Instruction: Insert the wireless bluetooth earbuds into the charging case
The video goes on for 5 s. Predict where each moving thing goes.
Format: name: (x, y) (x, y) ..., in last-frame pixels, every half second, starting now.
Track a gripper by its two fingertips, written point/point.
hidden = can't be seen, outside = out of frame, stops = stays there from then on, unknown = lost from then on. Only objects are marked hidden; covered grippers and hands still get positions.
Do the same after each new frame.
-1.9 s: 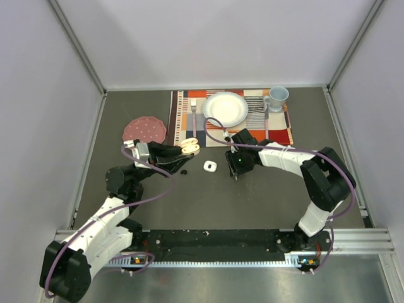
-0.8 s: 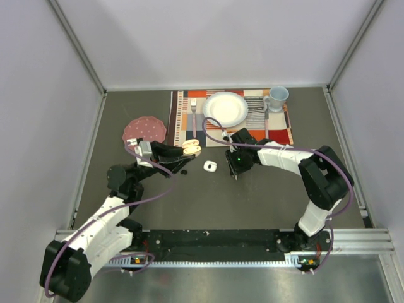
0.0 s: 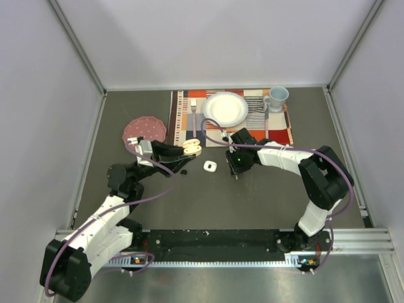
pale pink earbud: (236, 177) (235, 172) (235, 146) (221, 132) (206, 136) (200, 141) (197, 144) (196, 145) (197, 146) stops
robot's right gripper: (232, 174)/(236, 172) (232, 169)/(234, 168) (234, 140)/(236, 139) (221, 131)/(223, 129) (205, 136)/(207, 134) (200, 140)/(203, 138) (198, 143)/(200, 141) stops

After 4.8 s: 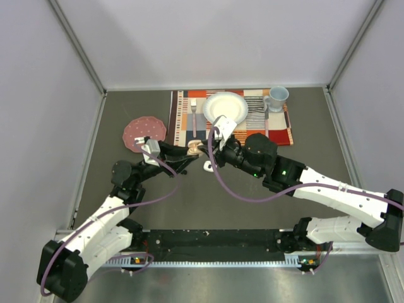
pale pink charging case: (196, 148) (194, 146) (192, 145) (191, 144) (189, 144) stops
robot's left gripper: (195, 149)/(197, 154) (193, 147)/(195, 152) (191, 146)/(194, 152) (190, 145)/(193, 151) (189, 146)/(192, 151) stops
robot's right gripper: (199, 145)/(201, 142) (196, 146)/(200, 141) (194, 147)/(209, 133) (213, 126)/(231, 119) (224, 137)/(240, 140) (222, 146)/(241, 155) (226, 149)/(239, 156) (227, 149)/(238, 154) (226, 153)/(235, 157) stops

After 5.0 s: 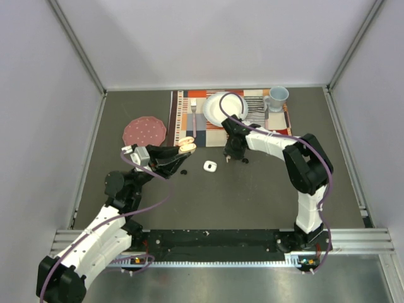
pale pink earbud: (228, 158) (228, 158) (228, 160) (228, 157) (232, 134) (225, 124) (206, 130) (193, 138) (189, 140) stops
robot's right gripper: (227, 156)/(233, 158) (227, 155)/(232, 157) (228, 156)/(231, 157) (229, 157)/(231, 157) (233, 130)/(235, 131) (232, 115)/(233, 115) (205, 130)/(206, 129) (194, 131)/(196, 131) (190, 138)/(191, 137) stops

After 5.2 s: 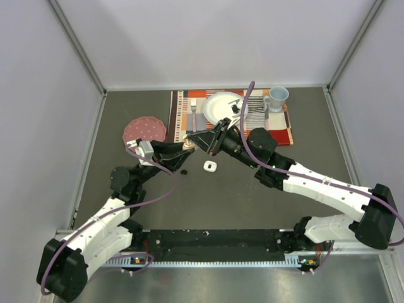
pale pink charging case: (190, 142) (189, 140) (189, 139) (188, 137) (186, 135) (184, 134) (184, 137) (193, 147) (197, 151) (199, 152) (205, 154)
robot's left gripper: (191, 143)/(194, 148) (191, 141)/(194, 146) (190, 139)/(193, 144) (188, 136)/(192, 141) (188, 136)/(192, 141) (186, 136)/(189, 140) (185, 139)/(188, 143) (193, 149)/(196, 154) (197, 153)/(199, 159) (199, 152)/(201, 158) (201, 148)/(203, 152)
robot's right gripper: (188, 135)/(190, 134) (188, 134)/(189, 134) (187, 132)/(189, 131) (187, 133)/(189, 132) (187, 134)/(189, 133) (182, 135)/(191, 129) (188, 124)/(202, 118) (196, 123)/(210, 121) (194, 129)/(210, 127) (192, 139)/(207, 137) (207, 139)/(224, 138)

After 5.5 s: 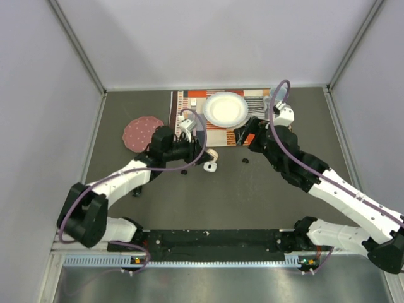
pale pink charging case: (211, 155) (229, 168) (234, 171) stops
black charging case: (136, 189) (136, 189) hidden hidden hidden (136, 189) (136, 189) (136, 189) (137, 189) (140, 189) (145, 189)
robot's left gripper: (210, 156)/(213, 158) (228, 169)/(231, 170) (234, 173)/(237, 172) (234, 172)/(237, 171) (229, 171)/(237, 171) (220, 161)/(229, 162) (167, 159)/(185, 157) (130, 177)/(150, 169) (130, 185)/(148, 178) (134, 188)/(150, 182) (142, 190)/(153, 186)
robot's right gripper: (236, 129)/(256, 133) (245, 128)/(265, 134) (247, 127)/(266, 133) (247, 127)/(267, 133) (246, 127)/(266, 133) (249, 130)/(268, 137) (246, 130)/(266, 136) (240, 133)/(259, 138) (241, 132)/(260, 137) (243, 131)/(261, 136) (246, 131)/(264, 137)

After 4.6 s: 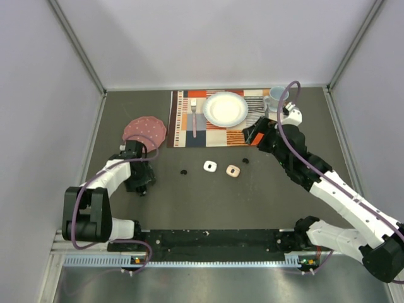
black charging case: (141, 189) (146, 189) (172, 169) (194, 155) (205, 153) (210, 152) (212, 152) (213, 151) (216, 145) (219, 138) (223, 134)
robot's left gripper: (137, 190)/(152, 184) (145, 189)/(151, 187) (170, 168)/(178, 169) (193, 148)/(199, 156) (207, 151)/(211, 161) (210, 152)/(213, 161) (212, 152)/(215, 161) (212, 151)/(216, 160) (211, 147)/(216, 158) (202, 140)/(214, 157) (187, 129)/(204, 143)
robot's right gripper: (245, 130)/(263, 135) (245, 131)/(264, 137) (240, 133)/(258, 138) (221, 145)/(233, 147) (209, 149)/(219, 149) (209, 154)/(217, 153) (209, 154)/(214, 153) (209, 154)/(212, 153) (209, 150)/(213, 150) (219, 135)/(222, 134) (228, 129)/(230, 128)

